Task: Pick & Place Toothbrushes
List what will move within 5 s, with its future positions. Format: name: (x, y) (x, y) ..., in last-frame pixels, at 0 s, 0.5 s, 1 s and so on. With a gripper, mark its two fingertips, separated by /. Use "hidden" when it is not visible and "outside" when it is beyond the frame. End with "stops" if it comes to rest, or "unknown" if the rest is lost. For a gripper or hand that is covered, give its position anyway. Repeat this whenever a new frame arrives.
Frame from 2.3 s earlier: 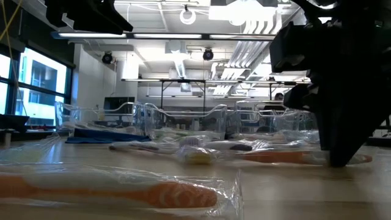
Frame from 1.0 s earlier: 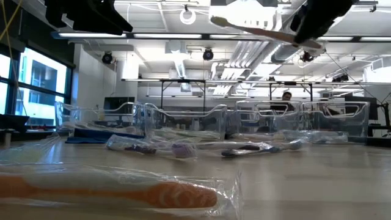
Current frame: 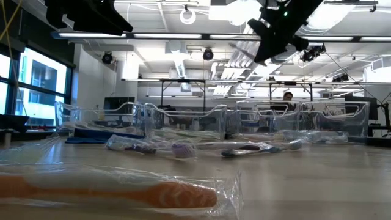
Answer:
orange wrapped toothbrush: (247, 54) (252, 92) (261, 118) (260, 131) (260, 134) stops
robot's left gripper: (132, 30)/(123, 34) (132, 30)/(123, 34) (132, 30)/(123, 34) (132, 30)/(123, 35) (132, 30)/(123, 34) (132, 30)/(123, 34) (132, 29)/(122, 35) (132, 30)/(123, 36) (131, 32)/(121, 38) (131, 33)/(121, 39) (131, 40)/(119, 47)
robot's right gripper: (257, 61)/(258, 61) (257, 100)/(258, 100) (268, 111)/(269, 111) (264, 111)/(270, 110) (254, 71)/(257, 73) (246, 39)/(245, 42) (240, 61)/(238, 63) (243, 86)/(238, 87) (267, 112)/(256, 115) (289, 139)/(272, 137) (295, 158)/(279, 155)

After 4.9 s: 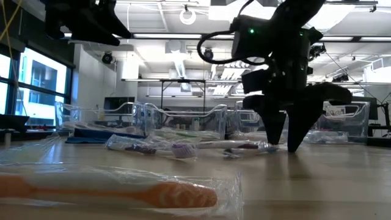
blue wrapped toothbrush: (263, 149) (262, 149) (257, 143) (259, 114) (246, 56) (267, 48) (286, 67) (301, 87) (312, 105) (320, 121) (327, 134)
purple and white wrapped toothbrush: (208, 145) (208, 146) (204, 140) (194, 129) (178, 144) stops
robot's right gripper: (293, 153)/(276, 150) (290, 156)/(279, 154) (288, 155)/(287, 155) (281, 122)/(281, 122) (266, 69)/(266, 69) (278, 57)/(278, 57) (295, 73)/(295, 73) (313, 94)/(314, 94) (321, 100)/(321, 100) (318, 101)/(323, 98) (316, 104)/(320, 102)

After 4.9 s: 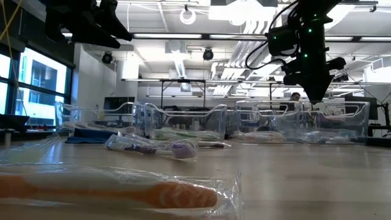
purple and white wrapped toothbrush: (178, 144) (178, 144) (178, 144) (178, 144) (178, 144) (178, 144) (178, 144) (178, 144) (179, 144) (182, 141) (177, 106)
robot's left gripper: (131, 40)/(120, 47) (131, 40)/(120, 47) (131, 40)/(120, 46) (131, 41)/(121, 46) (154, 38)/(149, 42) (154, 91)/(145, 88) (143, 128)/(135, 122) (139, 146)/(133, 141) (137, 147)/(133, 144) (137, 145)/(136, 144) (152, 106)/(151, 106)
robot's right gripper: (318, 103)/(322, 101) (307, 100)/(308, 100) (264, 71)/(264, 71) (258, 40)/(258, 40) (289, 6)/(289, 6) (288, 28)/(288, 28) (286, 34)/(286, 34) (283, 45)/(283, 45) stops

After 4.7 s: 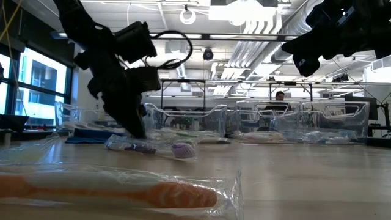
purple and white wrapped toothbrush: (183, 140) (175, 88) (130, 58) (104, 69) (101, 91) (102, 97) (110, 102) (114, 115) (114, 125) stops
robot's left gripper: (143, 140)/(142, 139) (144, 88)/(143, 87) (107, 45)/(107, 45) (72, 66)/(72, 67) (81, 82)/(81, 82) (79, 86)/(79, 86) (93, 97)/(93, 97) (97, 111)/(97, 111) (97, 111)/(99, 111) (114, 88)/(116, 88) (145, 82)/(139, 84)

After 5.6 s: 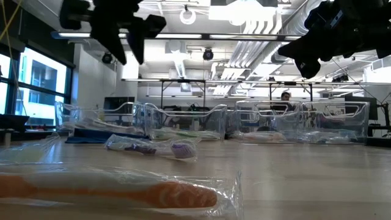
purple-bristled wrapped toothbrush: (155, 148) (155, 148) (155, 148) (155, 148) (155, 148) (155, 148) (156, 148) (160, 149) (164, 128) (168, 101) (155, 74)
robot's left gripper: (141, 64)/(126, 64) (154, 53)/(140, 52) (146, 85)/(128, 84) (139, 129)/(119, 128) (140, 129)/(120, 127) (151, 127)/(131, 126) (153, 151)/(134, 150) (147, 152)/(143, 152) (150, 143)/(149, 143) (161, 116)/(160, 116) (157, 62)/(157, 62)
robot's right gripper: (278, 52)/(278, 52) (278, 52)/(278, 52) (278, 53)/(278, 53) (278, 55)/(278, 55) (278, 56)/(278, 56) (280, 64)/(280, 64) stops

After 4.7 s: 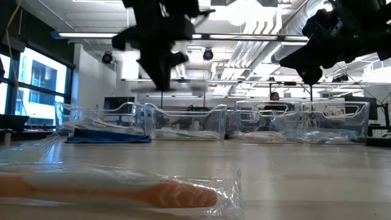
purple-bristled wrapped toothbrush: (169, 90) (145, 64) (119, 71) (103, 99) (101, 113) (103, 120) (104, 125) stops
robot's left gripper: (163, 91)/(163, 91) (146, 56)/(146, 56) (117, 68)/(117, 68) (107, 101)/(107, 101) (107, 105)/(107, 105) (106, 104)/(108, 105) (108, 104)/(110, 105) (119, 92)/(120, 93) (119, 73)/(113, 73) (114, 49)/(99, 47) (87, 63)/(62, 57)

